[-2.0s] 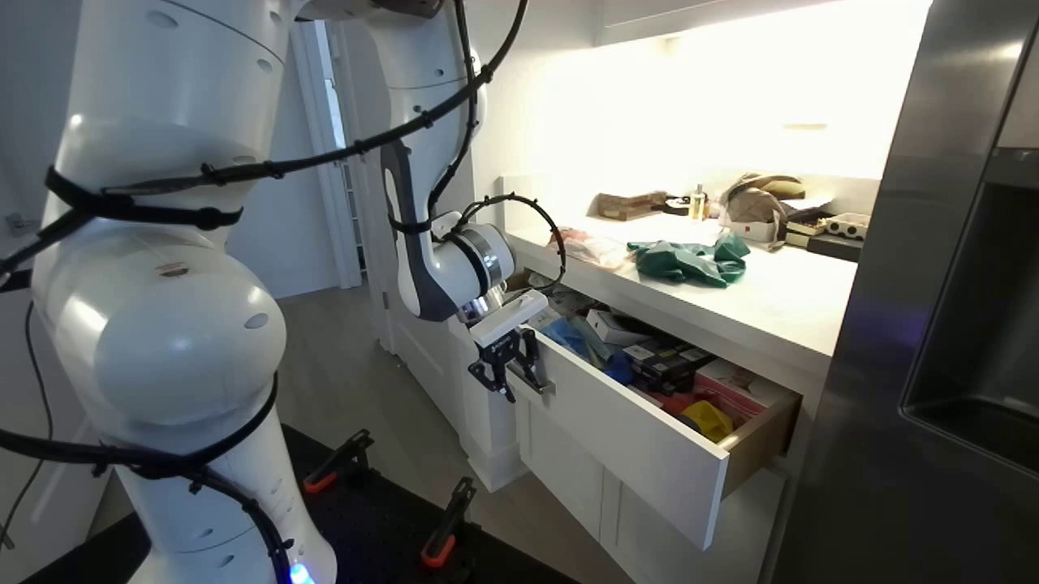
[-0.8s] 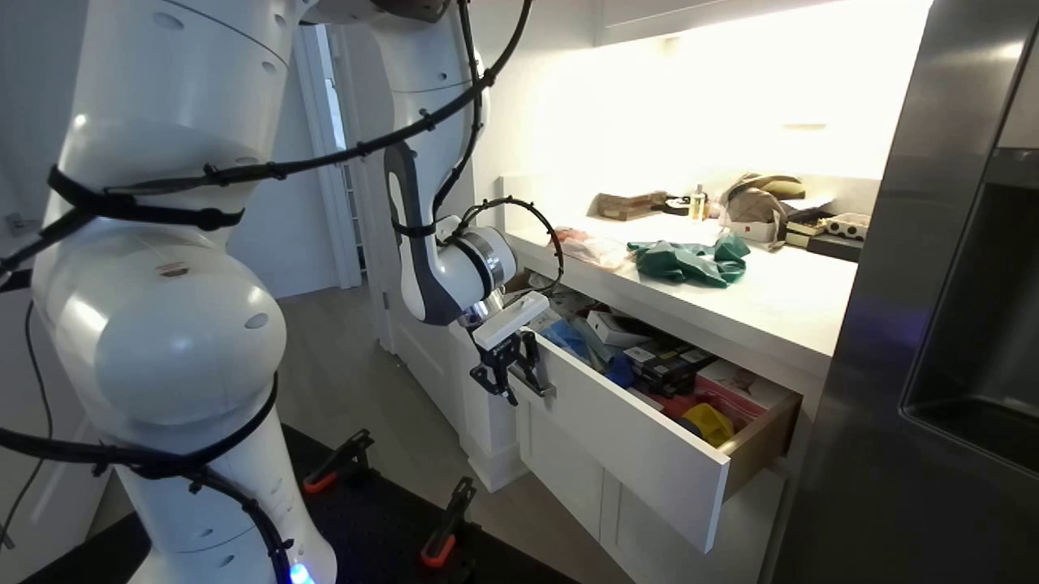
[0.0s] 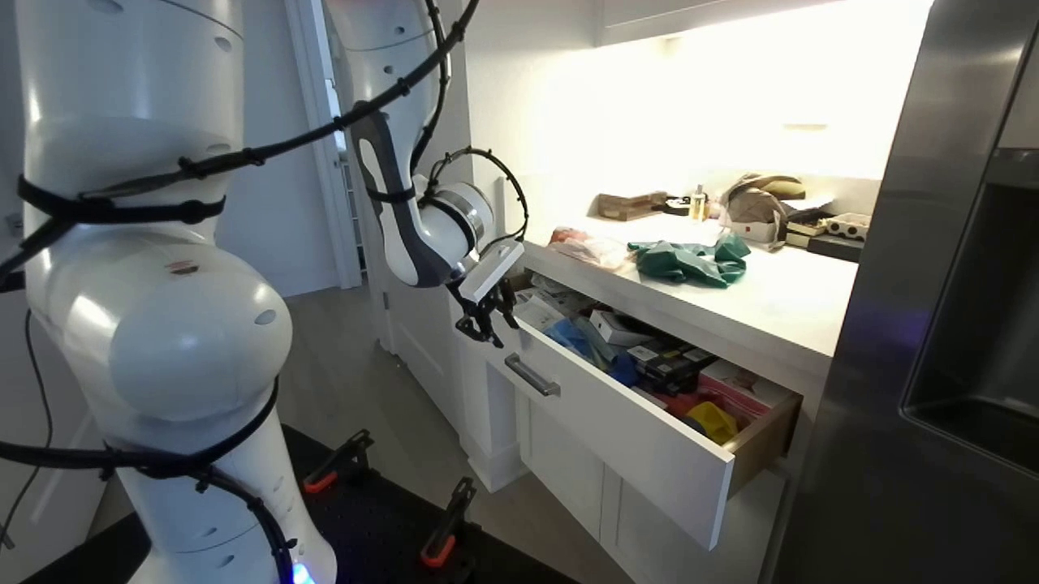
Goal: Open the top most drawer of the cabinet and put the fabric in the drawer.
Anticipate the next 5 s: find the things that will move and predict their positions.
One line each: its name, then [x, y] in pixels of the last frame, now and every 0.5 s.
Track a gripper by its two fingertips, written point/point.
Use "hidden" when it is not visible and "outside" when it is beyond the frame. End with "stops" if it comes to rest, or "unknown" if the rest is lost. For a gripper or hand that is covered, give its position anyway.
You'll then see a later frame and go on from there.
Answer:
white wooden drawer: [625, 376] [624, 377] [622, 378] [618, 381] [613, 384] [607, 387] [600, 391] [595, 394] stops
gripper: [513, 329]/[499, 347] [509, 291]/[497, 309] [538, 269]/[527, 290] [583, 256]/[575, 281] [638, 254]/[627, 281] [666, 256]/[650, 280] [666, 261]/[648, 283] [672, 260]/[650, 280] [710, 254]/[682, 265] [722, 235]/[693, 240] [710, 240]/[684, 239]

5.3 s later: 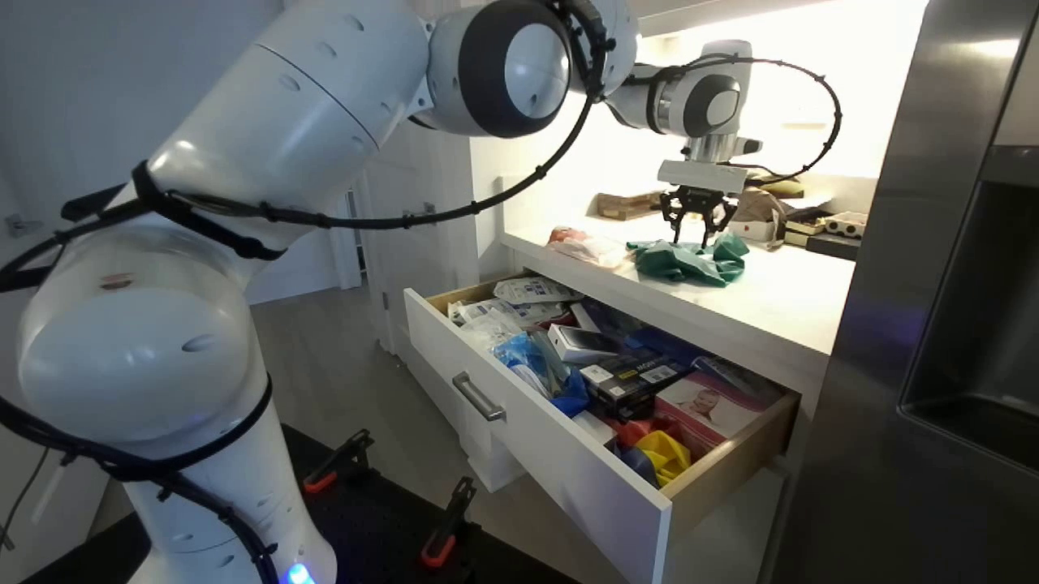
green fabric band: [690, 261] [690, 261] [690, 261] [690, 261] [690, 261] [690, 261] [690, 261] [691, 258] [690, 248] [683, 228] [672, 203]
gripper: [703, 246]/[677, 242] [677, 240]/[654, 231] [656, 243]/[634, 234] [669, 257]/[644, 252] [692, 254]/[665, 255] [691, 261]/[665, 261] [687, 263]/[674, 262] [692, 255]/[692, 255] [707, 183]/[707, 183] [683, 144]/[682, 144] [667, 98]/[666, 98]

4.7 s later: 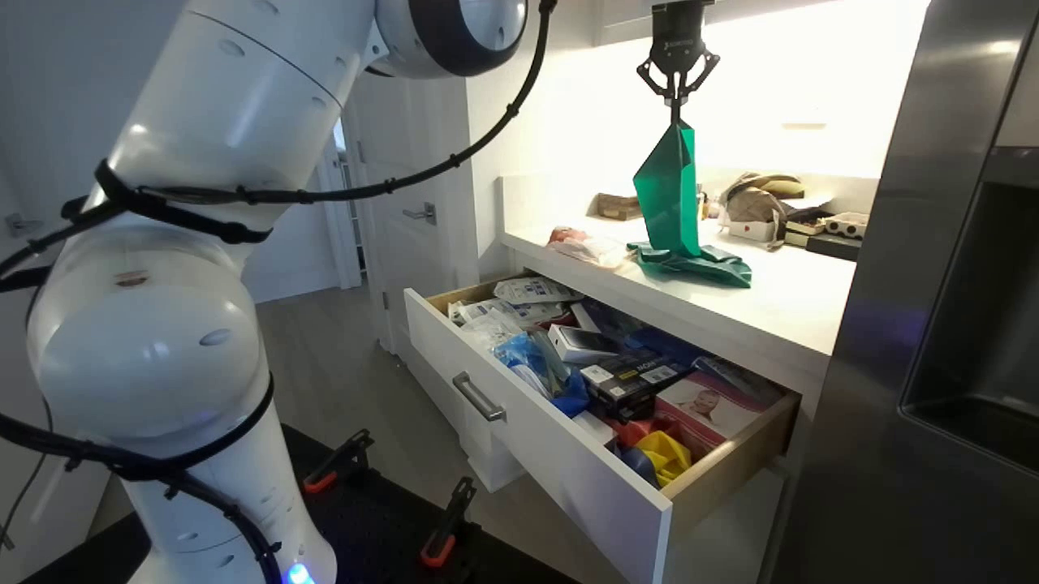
green fabric band: [679, 217] [665, 192] [640, 173] [605, 157] [582, 152] [568, 146] [547, 163] [539, 208] [542, 254] [562, 296] [572, 322]
gripper: [674, 122]/[674, 122] [659, 81]/[659, 81] [606, 52]/[605, 52] [557, 29]/[556, 29] [536, 6]/[536, 6] outside [499, 1]/[499, 1] [480, 70]/[480, 70] [490, 144]/[489, 144] [512, 232]/[512, 232] [538, 285]/[538, 285]

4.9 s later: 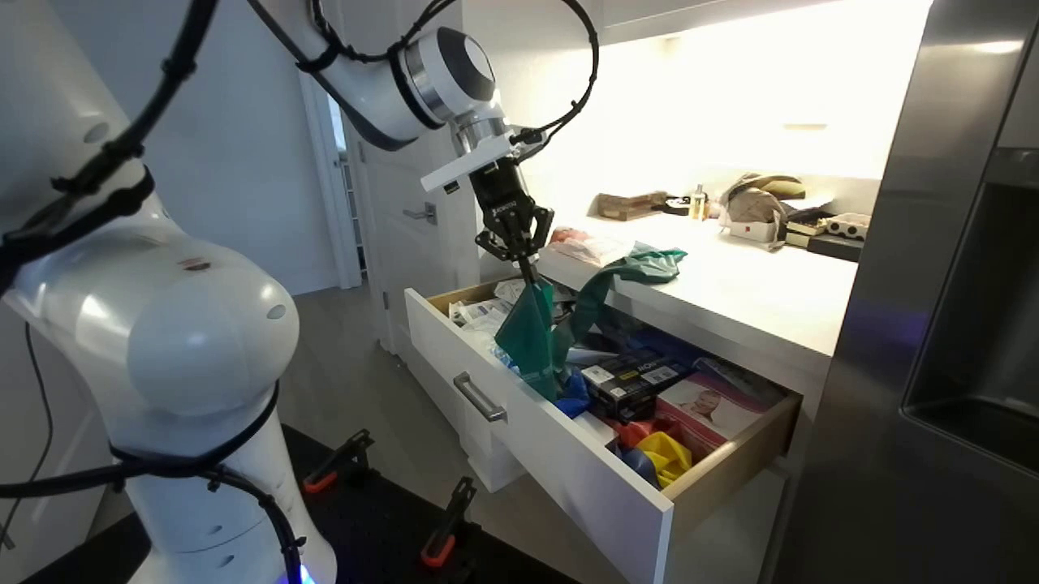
green fabric band: [571, 321] [578, 330] [584, 337] [584, 337] [584, 337] [584, 337] [584, 337] [584, 337] [584, 337] [585, 335] [585, 323]
gripper: [533, 281]/[533, 282] [562, 293]/[548, 299] [604, 272]/[563, 291] [648, 283]/[606, 295] [666, 276]/[631, 282] [679, 252]/[647, 256] [685, 260]/[658, 253] [667, 257]/[644, 242] [650, 274]/[630, 259] [647, 269]/[639, 263] [630, 242]/[630, 242]

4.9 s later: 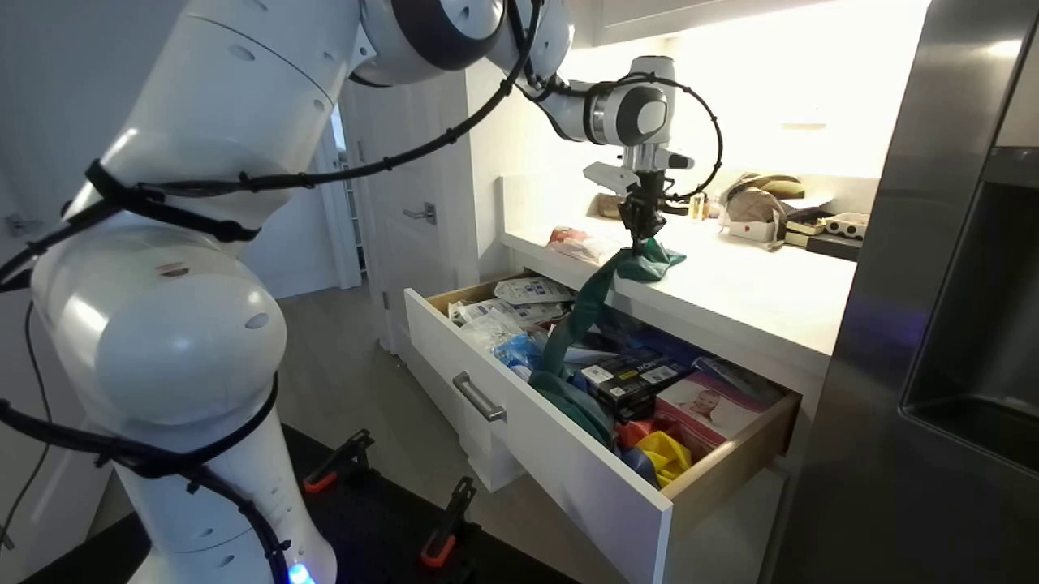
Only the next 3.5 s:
green fabric band: [586, 329] [583, 305] [571, 291] [561, 292] [557, 314] [560, 338] [567, 361] [571, 380]
gripper: [638, 253]/[638, 253] [594, 204]/[594, 203] [550, 155]/[550, 155] [545, 132]/[544, 132] [558, 150]/[557, 150] [594, 188]/[568, 190] [612, 188]/[562, 195] [612, 185]/[562, 193]

